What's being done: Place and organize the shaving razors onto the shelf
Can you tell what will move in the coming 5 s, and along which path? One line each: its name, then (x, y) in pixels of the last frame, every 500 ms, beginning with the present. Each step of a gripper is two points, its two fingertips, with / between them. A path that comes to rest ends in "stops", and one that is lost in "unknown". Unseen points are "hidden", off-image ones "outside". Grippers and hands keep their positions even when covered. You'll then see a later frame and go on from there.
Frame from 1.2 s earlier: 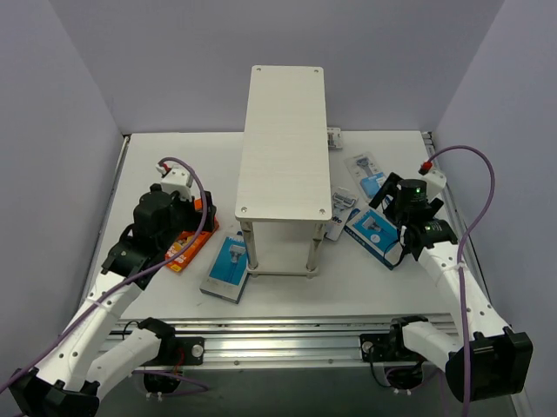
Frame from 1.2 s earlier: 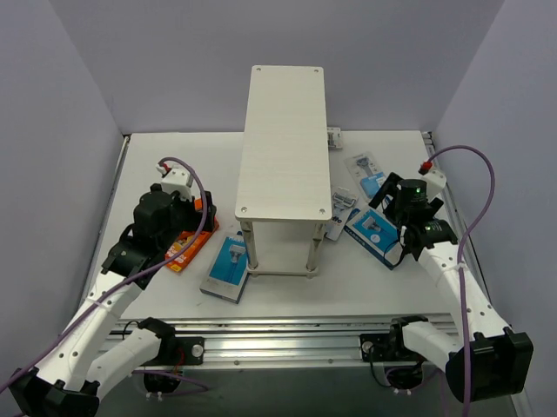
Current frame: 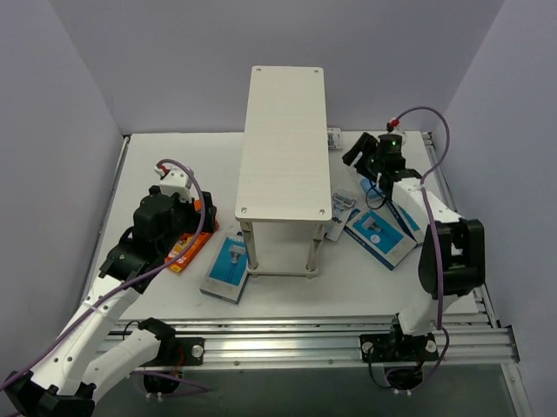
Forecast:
white Gillette razor blister pack: (319, 139) (319, 139) (319, 139) (319, 139) (318, 139) (319, 137) (330, 129) (349, 121) (368, 113) (380, 100) (363, 95)
robot's left gripper: (184, 203)/(216, 207) (191, 205)/(223, 211) (194, 205)/(225, 212) (196, 205)/(227, 213) (196, 205)/(227, 213) (196, 205)/(227, 213) (193, 204)/(225, 212) (191, 203)/(223, 211) (180, 200)/(213, 206) (157, 173)/(196, 177) (196, 143)/(230, 159)
robot's right gripper: (345, 157)/(360, 167) (335, 143)/(343, 152) (335, 130)/(342, 139) (336, 137)/(343, 146) (335, 139)/(338, 143) (336, 143)/(336, 143) (352, 129)/(352, 130) (367, 129)/(367, 130) (392, 116)/(392, 117) (414, 107)/(414, 107) (414, 95)/(414, 95)

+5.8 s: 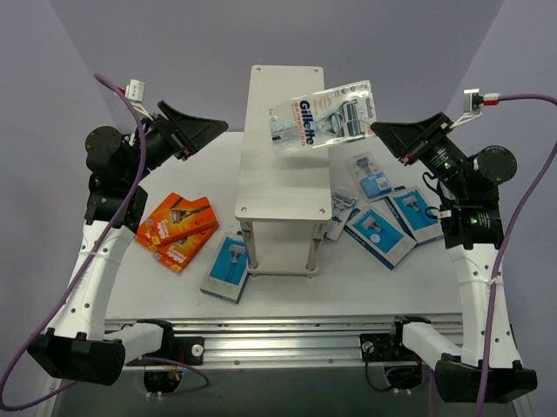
white Gillette razor blister pack: (322, 117) (279, 142) (274, 140) (273, 137) (260, 141) (274, 157) (272, 163) (273, 166) (280, 176) (287, 182) (291, 174)
robot's left gripper: (216, 130)/(225, 123) (228, 125)/(229, 122) (228, 149)/(231, 149) (230, 149)/(230, 149) (217, 138)/(217, 138) (228, 151)/(228, 151) (229, 170)/(229, 170) (231, 180)/(231, 180) (233, 184)/(240, 192) (235, 185)/(249, 204) (228, 173)/(248, 193)
robot's right gripper: (372, 126)/(372, 126) (331, 140)/(331, 140) (324, 137)/(325, 137) (325, 134)/(325, 134) (316, 135)/(324, 135) (335, 118)/(342, 126) (331, 128)/(336, 138) (332, 134)/(338, 145) (332, 135)/(339, 146) (333, 139)/(341, 148) (323, 149)/(335, 149)

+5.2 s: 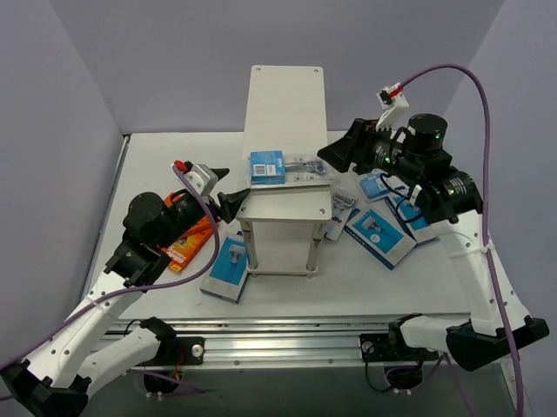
white Gillette razor blister pack: (292, 170) (294, 169) (294, 169) (294, 169) (294, 169) (294, 169) (293, 167) (289, 158) (288, 140) (286, 120) (284, 107)
robot's left gripper: (229, 170)/(250, 189) (228, 172)/(249, 187) (218, 168)/(242, 180) (219, 145)/(244, 157) (244, 139)/(266, 152) (272, 150)/(292, 170) (274, 153)/(294, 172) (271, 149)/(284, 159) (274, 129)/(287, 138) (273, 108)/(286, 116) (268, 92)/(283, 101)
robot's right gripper: (319, 153)/(331, 151) (297, 162)/(310, 155) (287, 169)/(301, 161) (288, 169)/(306, 159) (304, 163)/(325, 153) (332, 173)/(359, 169) (345, 178)/(374, 176) (347, 181)/(378, 179) (346, 183)/(377, 181) (349, 176)/(381, 176) (344, 169)/(375, 168)

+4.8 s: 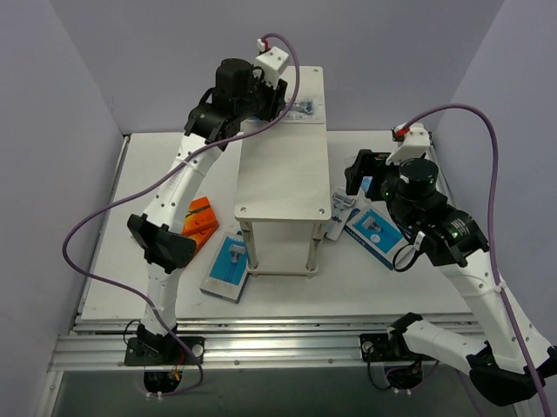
white Gillette razor blister pack: (339, 214) (339, 214) (339, 214) (339, 214) (339, 214) (339, 214) (339, 214) (339, 214) (339, 214) (336, 213) (345, 195)
robot's left gripper: (271, 96)/(285, 105) (266, 87)/(283, 98) (261, 86)/(286, 102) (236, 90)/(264, 105) (196, 150)/(226, 158) (192, 176)/(223, 181) (187, 174)/(218, 178) (188, 176)/(220, 181) (188, 177)/(220, 182) (187, 177)/(219, 182) (183, 175)/(216, 180)
robot's right gripper: (346, 170)/(377, 170) (342, 163)/(371, 163) (341, 157)/(369, 157) (341, 159)/(367, 162) (375, 186)/(386, 193) (369, 198)/(378, 206) (360, 195)/(371, 203) (352, 190)/(362, 196) (348, 194)/(358, 199) (347, 195)/(347, 195) (360, 167)/(360, 167)

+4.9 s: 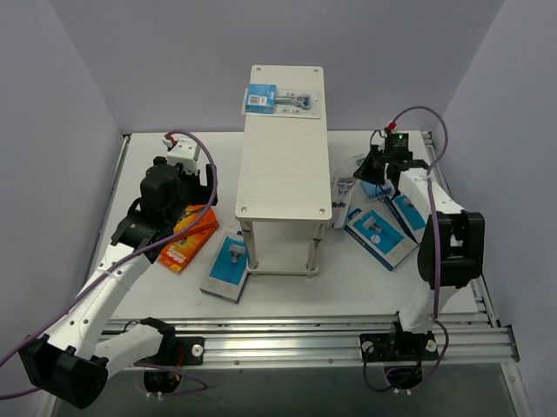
white Gillette razor blister pack: (342, 199) (364, 166) (381, 146) (372, 140) (349, 140) (342, 138) (339, 143) (324, 140) (266, 112) (282, 142) (289, 162)
robot's left gripper: (184, 175)/(217, 181) (176, 172)/(210, 176) (187, 146)/(219, 154) (245, 158)/(260, 166) (289, 170)/(301, 180) (301, 170)/(314, 181) (304, 166)/(311, 173) (296, 165)/(301, 170) (231, 132)/(240, 138) (244, 151)/(250, 160) (259, 163)/(263, 175)
robot's right gripper: (356, 175)/(356, 175) (381, 143)/(382, 143) (410, 117)/(411, 117) (409, 107)/(409, 107) (387, 108)/(387, 108) (379, 106)/(379, 106) (371, 114)/(371, 114) (369, 118)/(370, 118) (374, 117)/(381, 119) (373, 120)/(382, 123) (373, 124)/(384, 127)

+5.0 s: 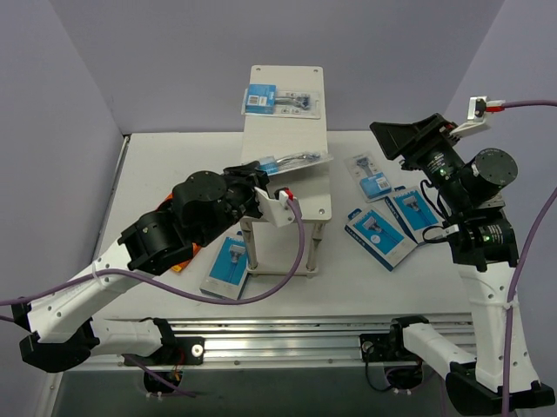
white Gillette razor blister pack: (290, 164) (290, 173) (289, 179) (288, 181) (287, 181) (286, 182) (285, 181) (285, 177) (285, 169) (287, 161) (287, 150)
robot's left gripper: (259, 163)/(263, 176) (254, 161)/(264, 188) (256, 171)/(268, 202) (246, 170)/(264, 197) (258, 164)/(274, 190) (263, 171)/(274, 186) (263, 166)/(274, 181) (261, 162)/(272, 175) (260, 154)/(270, 165) (261, 145)/(271, 155) (262, 139)/(269, 145)
robot's right gripper: (373, 124)/(384, 128) (372, 125)/(384, 129) (364, 132)/(376, 136) (363, 135)/(369, 136) (329, 152)/(337, 151) (302, 174)/(315, 168) (291, 185)/(312, 176) (284, 180)/(306, 172) (282, 171)/(306, 166) (284, 159)/(308, 156) (287, 140)/(310, 139)

